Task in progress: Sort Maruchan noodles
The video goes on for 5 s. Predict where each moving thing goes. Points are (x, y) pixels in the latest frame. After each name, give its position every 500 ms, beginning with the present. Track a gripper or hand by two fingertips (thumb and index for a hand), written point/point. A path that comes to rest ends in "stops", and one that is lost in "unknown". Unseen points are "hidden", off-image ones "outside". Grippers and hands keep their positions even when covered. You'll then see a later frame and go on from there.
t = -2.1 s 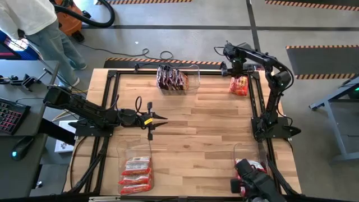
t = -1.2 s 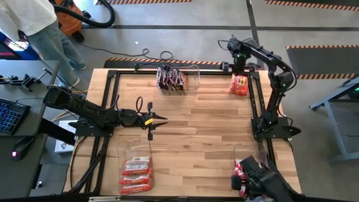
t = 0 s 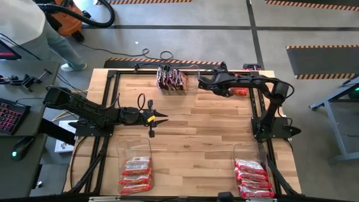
orange Maruchan noodle packet: (239, 85) (239, 85) (240, 85) (239, 87) (234, 92) (224, 103) (218, 105) (213, 107) (203, 123) (193, 130) (188, 131)
clear plastic bin of orange noodle packets: (135, 166) (135, 166) (135, 166) (135, 166) (135, 166) (135, 166) (135, 166) (135, 166) (135, 166) (140, 162) (143, 160)
robot's left gripper: (168, 117)/(168, 120) (168, 117)/(168, 120) (168, 117)/(168, 120) (168, 117)/(168, 120) (168, 117)/(168, 120) (168, 117)/(168, 120) (168, 123)/(168, 125) (165, 130)/(164, 133) (165, 130)/(165, 133) (174, 124)/(174, 128) (173, 122)/(173, 126)
robot's right gripper: (225, 77)/(225, 77) (231, 88)/(231, 88) (235, 91)/(235, 91) (236, 98)/(236, 98) (228, 108)/(228, 108) (221, 121)/(221, 121) (226, 100)/(226, 100) (209, 110)/(209, 110) (201, 127)/(201, 127) (201, 128)/(201, 128) (194, 131)/(194, 131)

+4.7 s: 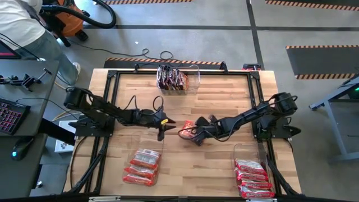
orange Maruchan noodle packet: (189, 131) (188, 131) (188, 132) (192, 134) (192, 134) (191, 134) (190, 129) (189, 124) (186, 119) (176, 118) (176, 118)
robot's left gripper: (176, 123)/(176, 127) (167, 126)/(167, 130) (159, 130)/(159, 131) (169, 121)/(169, 122) (182, 122)/(182, 126) (186, 121)/(186, 127) (187, 127)/(187, 129) (190, 125)/(190, 125) (186, 114)/(186, 114) (176, 110)/(176, 111) (180, 117)/(180, 123)
robot's right gripper: (197, 130)/(197, 130) (193, 132)/(193, 132) (195, 133)/(195, 133) (207, 133)/(207, 133) (205, 133)/(205, 133) (203, 133)/(203, 133) (203, 133)/(203, 133) (207, 130)/(207, 130) (211, 117)/(211, 117) (200, 116)/(201, 114) (200, 117)/(202, 114)

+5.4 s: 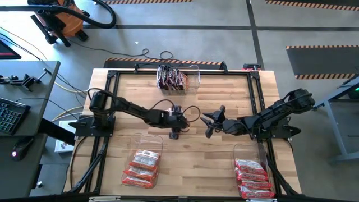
orange Maruchan noodle packet: (176, 118) (173, 116) (175, 117) (173, 125) (171, 130) (171, 131) (170, 131) (168, 128) (168, 123) (173, 119) (172, 119)
robot's left gripper: (182, 118)/(181, 125) (178, 122)/(178, 122) (179, 118)/(179, 118) (172, 126)/(172, 126) (167, 132)/(167, 132) (167, 131)/(167, 131) (169, 129)/(169, 129) (167, 116)/(166, 121) (156, 108)/(156, 113) (161, 114)/(160, 121) (170, 114)/(168, 125)
robot's right gripper: (200, 117)/(202, 114) (200, 120)/(202, 116) (198, 127)/(200, 119) (191, 125)/(190, 116) (183, 129)/(179, 119) (181, 133)/(176, 124) (180, 134)/(178, 128) (177, 130)/(175, 126) (176, 125)/(176, 121) (177, 123)/(178, 119) (177, 122)/(178, 118)

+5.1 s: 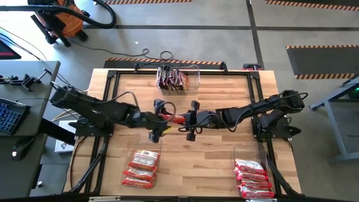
orange Maruchan noodle packet: (172, 119) (173, 120) (173, 121) (147, 140) (142, 145) (144, 149) (145, 149) (145, 150) (145, 151) (143, 156) (143, 157)
clear plastic bin of orange noodle packets: (141, 161) (141, 161) (141, 161) (141, 161) (141, 161) (141, 161) (142, 162) (141, 164) (141, 166) (139, 168) (139, 169)
robot's left gripper: (173, 114)/(171, 125) (176, 115)/(174, 124) (172, 118)/(171, 121) (149, 136)/(148, 139) (143, 144)/(142, 147) (146, 147)/(145, 150) (147, 146)/(146, 149) (147, 147)/(145, 151) (146, 149)/(144, 155) (143, 155)/(141, 160) (143, 155)/(141, 161)
robot's right gripper: (178, 122)/(178, 118) (177, 123)/(177, 119) (176, 123)/(177, 117) (189, 123)/(191, 115) (194, 125)/(195, 120) stops

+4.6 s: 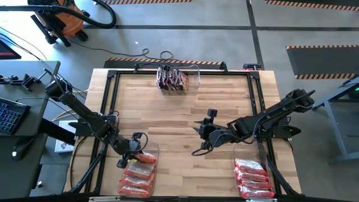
orange Maruchan noodle packet: (143, 157) (143, 157) (143, 156) (144, 156) (144, 153) (145, 147) (145, 141) stops
clear plastic bin of orange noodle packets: (139, 169) (139, 169) (139, 169) (139, 169) (139, 166) (140, 159) (141, 154) stops
robot's left gripper: (143, 155)/(141, 160) (143, 154)/(140, 161) (142, 155)/(137, 162) (147, 144)/(147, 146) (149, 143)/(149, 143) (150, 136)/(150, 136) (149, 125)/(149, 125) (154, 120)/(154, 120) (152, 113)/(152, 113) (147, 115)/(147, 115) (141, 115)/(141, 115)
robot's right gripper: (194, 127)/(194, 122) (194, 127)/(195, 122) (194, 127)/(195, 122) (194, 127)/(195, 122) (195, 127)/(195, 122) (195, 127)/(196, 122) (192, 121)/(193, 121) (185, 114)/(185, 114) (208, 109)/(208, 109) (223, 106)/(223, 106) (230, 105)/(230, 105)

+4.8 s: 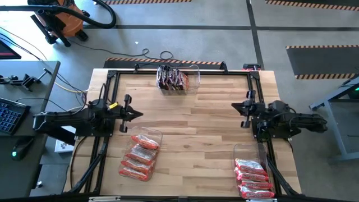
gloved hand: outside outside outside outside outside outside outside outside (27, 174)/(16, 155) (32, 159)/(30, 142) (30, 156)/(29, 142)

